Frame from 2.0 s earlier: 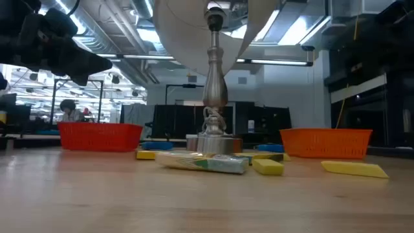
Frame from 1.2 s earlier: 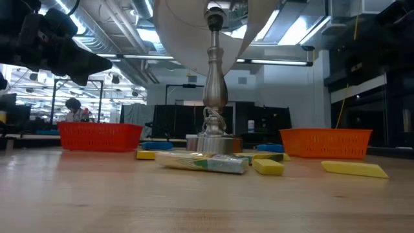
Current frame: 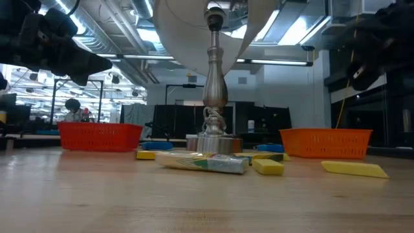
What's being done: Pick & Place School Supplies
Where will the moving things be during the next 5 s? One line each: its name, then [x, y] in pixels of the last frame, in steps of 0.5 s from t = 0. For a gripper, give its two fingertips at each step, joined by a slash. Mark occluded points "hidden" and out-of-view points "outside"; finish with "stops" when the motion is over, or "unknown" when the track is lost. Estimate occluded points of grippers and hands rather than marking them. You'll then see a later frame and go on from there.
robot's left gripper: [111, 66]/[110, 65] [111, 66]/[110, 65] [111, 66]/[111, 65] [116, 38]/[116, 36] outside [41, 27]/[41, 25] [65, 70]/[63, 66] [149, 107]/[147, 105] [140, 132]/[145, 128] [144, 154]/[151, 159] [144, 162]/[151, 166]
robot's right gripper: [346, 25]/[337, 39] outside/[340, 16] outside outside outside outside outside outside outside outside outside

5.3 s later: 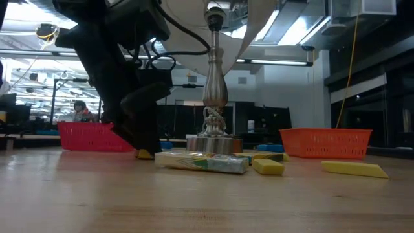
yellow and green crayon box: [162, 154] [129, 112] [105, 83] [109, 106] [105, 123] hidden hidden hidden hidden hidden hidden
plastic-wrapped pencil pack: [202, 162] [202, 162] [202, 162] [202, 162] [202, 162] [202, 162] [202, 160] [202, 154] [203, 158] [212, 164] [216, 164]
robot's left gripper: [142, 161]/[148, 162] [119, 96]/[123, 93] [98, 82]/[98, 81] [102, 104]/[102, 105] [100, 110]/[100, 113] [91, 84]/[95, 73] [104, 76]/[88, 54] [174, 151]/[158, 148] [179, 153]/[164, 152] [197, 162]/[185, 163] [196, 169]/[188, 166]

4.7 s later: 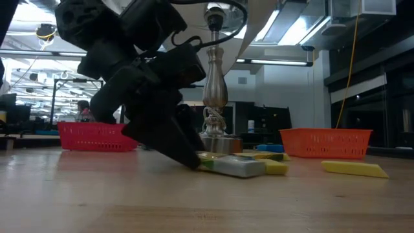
plastic-wrapped pencil pack: [217, 164] [197, 165] [159, 156] [134, 135] [108, 113] [102, 116] hidden hidden hidden hidden hidden
yellow and green crayon box: [256, 158] [256, 158] [256, 158] [256, 158] [256, 158] [256, 158] [256, 158] [256, 158] [256, 158] [257, 157] [271, 162]
yellow eraser: [270, 167] [270, 167] [270, 167] [270, 167] [270, 167] [270, 167] [270, 167] [270, 167] [270, 167] [270, 167] [288, 172]
robot's left gripper: [205, 165]/[193, 166] [187, 168]/[185, 160] [118, 148]/[116, 145] [99, 75]/[100, 74] [100, 102]/[99, 102] [100, 109]/[99, 109] [77, 95]/[81, 87] [71, 55]/[64, 23] [44, 21]/outside [28, 2]/outside outside
robot's right gripper: outside outside outside outside outside outside outside [341, 14]/[328, 26] [255, 103]/[250, 106] [246, 150]/[246, 149] [261, 116]/[263, 126]

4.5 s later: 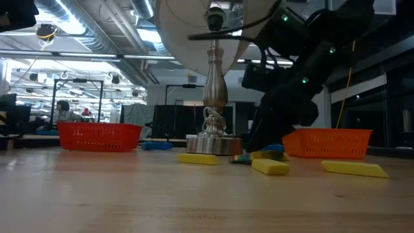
yellow and green crayon box: [257, 157] [271, 162] [284, 166] [284, 166] [284, 166] [284, 166] [283, 166] [245, 140] [173, 113] [123, 126] hidden
yellow eraser: [270, 167] [288, 172] [305, 177] stops
yellow eraser: [354, 169] [361, 170] [368, 171] stops
robot's left gripper: [28, 2]/outside outside [55, 18]/outside [216, 121]/[227, 109] [253, 153]/[275, 150] [233, 170]/[255, 169] [230, 173]/[244, 179] [224, 159]/[233, 161] [113, 78]/[118, 81] [84, 110]/[90, 113] [87, 96]/[97, 96]
robot's right gripper: [246, 150]/[246, 149] [261, 116]/[263, 126] outside outside outside outside outside outside outside outside outside

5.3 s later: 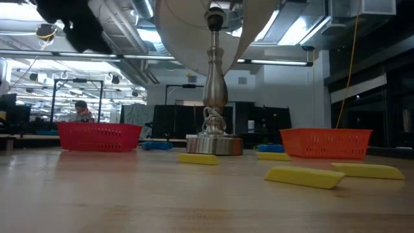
robot's left gripper: [112, 52]/[103, 34] [174, 105]/[160, 97] [193, 137]/[180, 135] [204, 160]/[193, 162] [196, 157]/[194, 156] [48, 28]/[35, 16] outside outside [26, 31]/outside [213, 97]/[196, 85] [282, 130]/[270, 126]

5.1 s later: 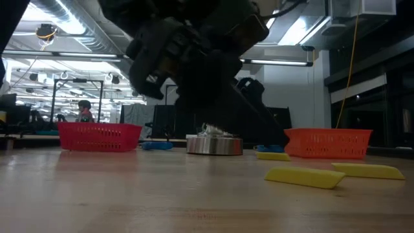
yellow eraser: [305, 177] [305, 177] [305, 177] [307, 175] [241, 103] hidden hidden hidden hidden hidden hidden
robot's left gripper: [283, 138]/[271, 135] [287, 158]/[276, 160] [288, 169]/[279, 173] [284, 169]/[282, 168] [221, 96]/[216, 92] outside outside outside outside outside outside
robot's right gripper: outside outside outside outside outside outside outside outside [335, 61]/[332, 71] [383, 140]/[365, 145] [379, 169]/[360, 169]

